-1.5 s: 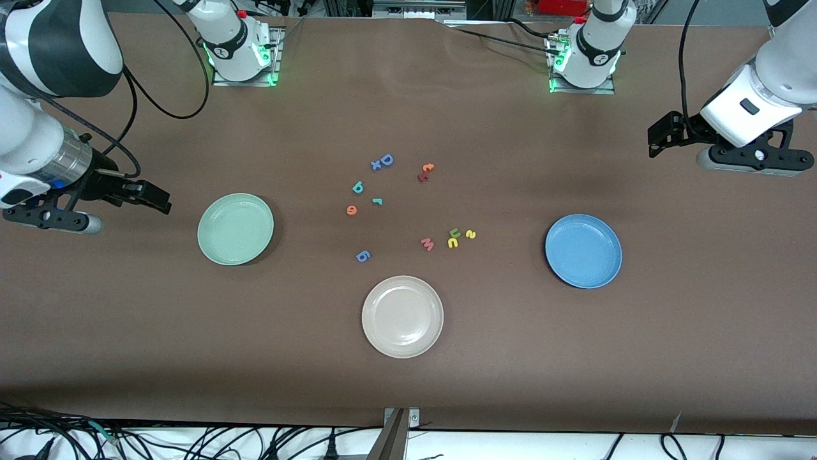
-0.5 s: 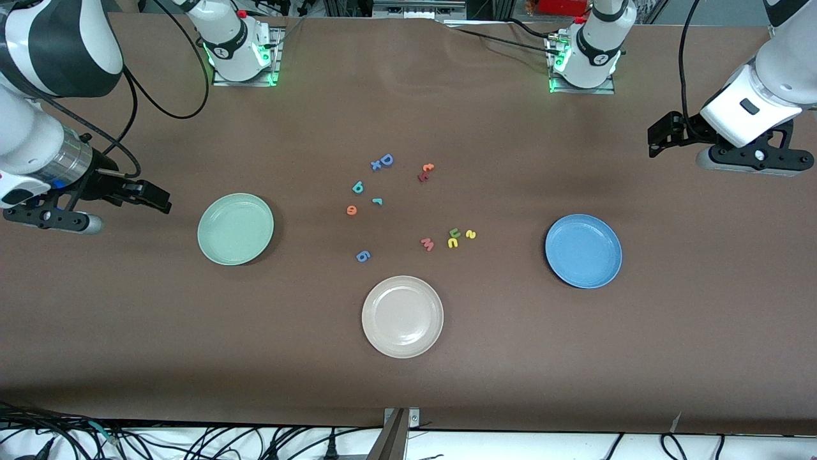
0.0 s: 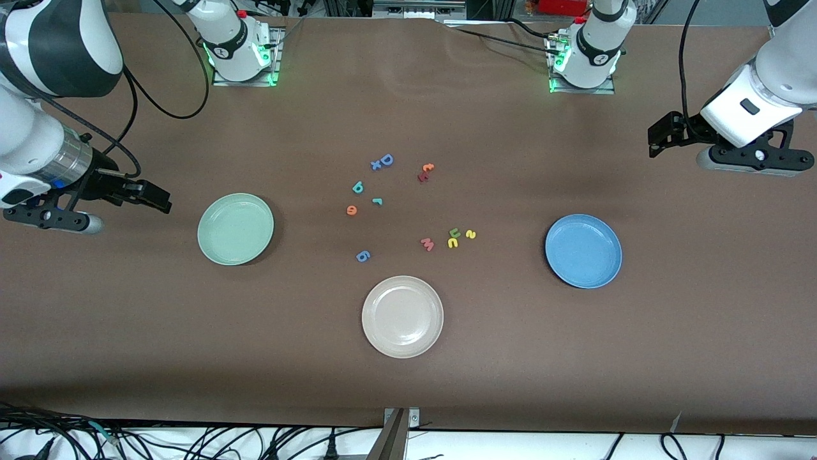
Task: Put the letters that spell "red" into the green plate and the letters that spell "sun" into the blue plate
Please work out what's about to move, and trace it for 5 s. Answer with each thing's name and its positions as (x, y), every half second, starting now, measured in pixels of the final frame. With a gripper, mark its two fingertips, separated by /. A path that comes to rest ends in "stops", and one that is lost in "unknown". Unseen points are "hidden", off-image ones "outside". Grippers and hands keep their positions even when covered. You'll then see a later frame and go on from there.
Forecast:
robot's left gripper: (652, 152)/(703, 157) (650, 151)/(702, 156) (652, 151)/(704, 156) (653, 151)/(705, 156) (652, 151)/(704, 156) (650, 150)/(701, 155) (649, 149)/(701, 155) (649, 149)/(701, 155) (650, 148)/(701, 154) (651, 148)/(703, 153) (607, 148)/(654, 158)

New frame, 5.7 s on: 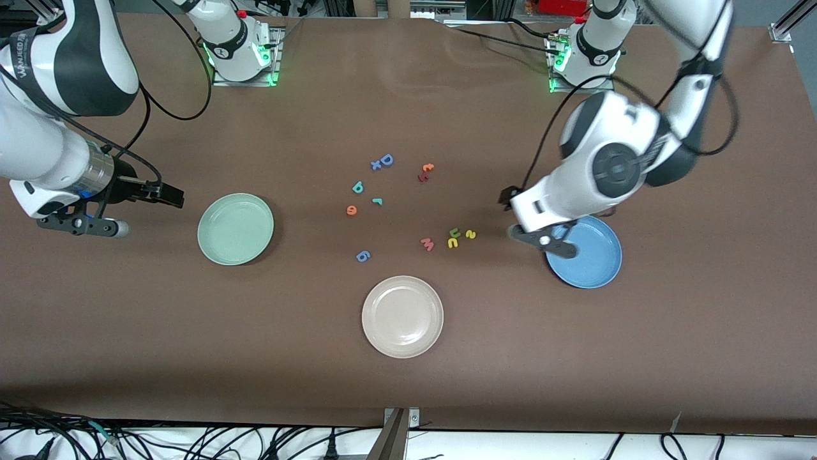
robot's left gripper: (509, 205)/(546, 219) (459, 221)/(491, 236) (461, 221)/(490, 236) (466, 228)/(486, 241) (467, 233)/(480, 240) (474, 236)/(482, 241) (524, 242)/(533, 248) (570, 250)/(579, 257) (576, 255)/(584, 261) (571, 253)/(591, 270) (560, 247)/(586, 271)
robot's right gripper: (137, 198)/(180, 204) (160, 195)/(202, 201) (191, 193)/(231, 202) (269, 193)/(305, 206) (312, 202)/(343, 213) (331, 205)/(362, 209) (338, 211)/(361, 213) (342, 212)/(360, 214) (347, 213)/(356, 214) (346, 213)/(355, 214) (292, 213)/(302, 214)

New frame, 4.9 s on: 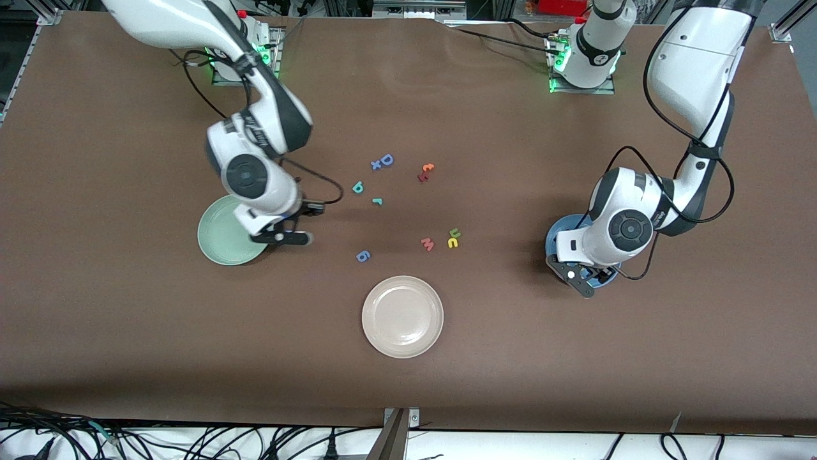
robot's left gripper: (561, 248)/(587, 271) (515, 230)/(543, 250) (459, 205)/(487, 223) (442, 217)/(464, 232) (445, 222)/(461, 233) (445, 222)/(461, 233) (446, 224)/(460, 234) (448, 230)/(457, 236) (468, 227)/(477, 234) (539, 250)/(548, 259) (569, 241)/(578, 250)
robot's right gripper: (301, 212)/(311, 213) (227, 224)/(237, 224) (225, 232)/(235, 232) (220, 233)/(229, 233) (211, 233)/(231, 233) (222, 225)/(246, 227) (261, 203)/(292, 210) (304, 186)/(335, 198) (337, 178)/(364, 191) stops

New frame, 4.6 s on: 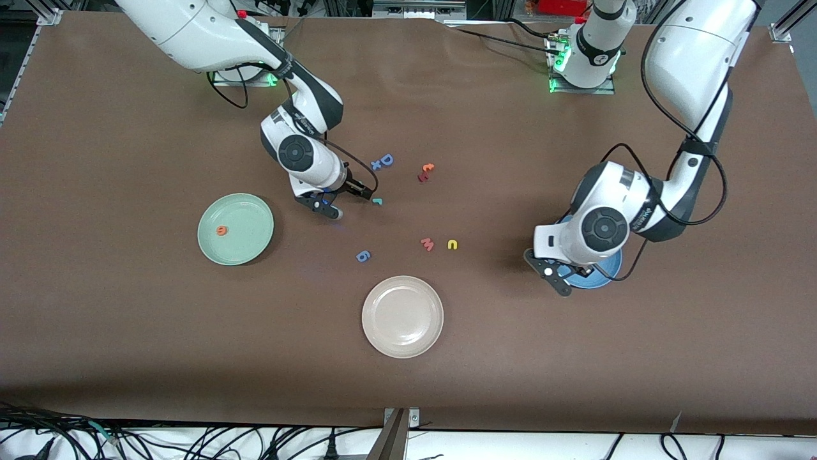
robot's left gripper: (553, 251)/(562, 260) (572, 239)/(581, 248) (570, 235)/(586, 251) (564, 231)/(590, 257) (565, 221)/(592, 248) (562, 211)/(589, 238) (549, 202)/(576, 229) (557, 201)/(586, 228) (559, 200)/(588, 227) (558, 199)/(587, 226) (504, 206)/(531, 231)
robot's right gripper: (340, 182)/(365, 194) (343, 181)/(367, 192) (350, 185)/(363, 191) (351, 185)/(363, 191) (353, 186)/(361, 190) (342, 184)/(351, 188) (291, 189)/(301, 192) (241, 207)/(251, 209) (237, 223)/(247, 224) (233, 225)/(247, 227) (232, 223)/(260, 226)

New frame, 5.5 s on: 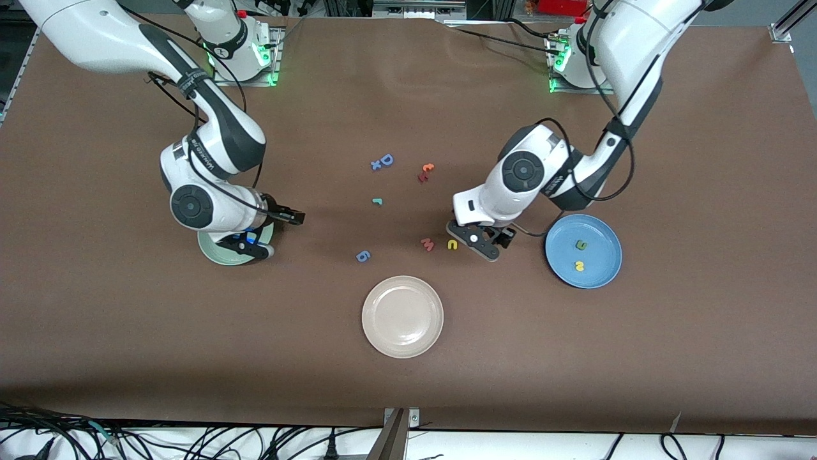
yellow letter n: (452, 244) hidden hidden hidden hidden hidden hidden hidden hidden hidden (564, 245)
robot's left gripper: (460, 221)/(489, 241) (446, 228)/(473, 246) (444, 235)/(468, 251) (445, 238)/(462, 248) (446, 238)/(459, 247) (457, 245)/(466, 251) (499, 242)/(508, 248) (534, 234)/(542, 241) (554, 233)/(561, 241) (551, 231)/(565, 246) (547, 227)/(573, 252)
robot's right gripper: (272, 206)/(300, 215) (337, 191)/(363, 201) (363, 193)/(387, 203) (371, 196)/(389, 204) (370, 196)/(387, 203) (372, 197)/(384, 202) (371, 198)/(384, 203) (371, 201)/(381, 204) (366, 203)/(375, 206) (326, 205)/(337, 208) (266, 213)/(278, 214)

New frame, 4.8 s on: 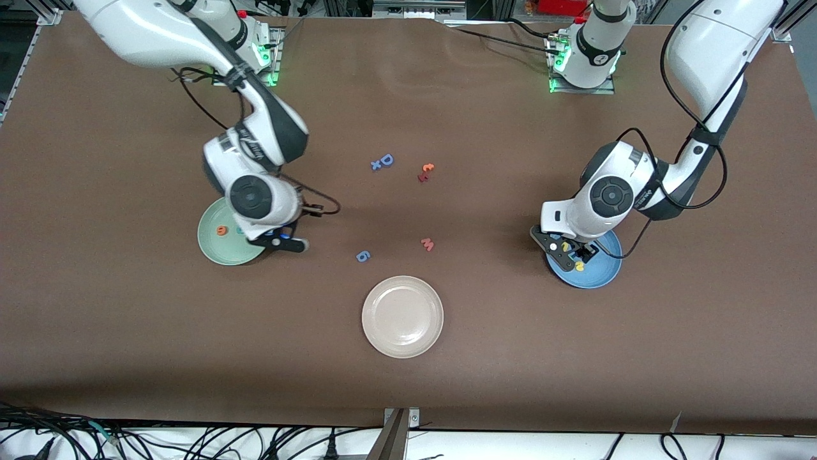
robot's left gripper: (549, 228)/(573, 252) (550, 215)/(581, 239) (575, 200)/(622, 216) (633, 193)/(686, 199) (641, 168)/(695, 172) (650, 162)/(701, 165) (658, 161)/(709, 163) (657, 160)/(708, 162) (674, 159)/(724, 159) (674, 158)/(724, 158) unknown
robot's right gripper: (294, 208)/(306, 210) (245, 218)/(256, 218) (254, 219)/(265, 219) (244, 221)/(268, 221) (203, 220)/(239, 221) (170, 219)/(211, 222) (155, 223)/(198, 226) (136, 213)/(182, 218) (124, 206)/(171, 210) (115, 200)/(163, 204) unknown

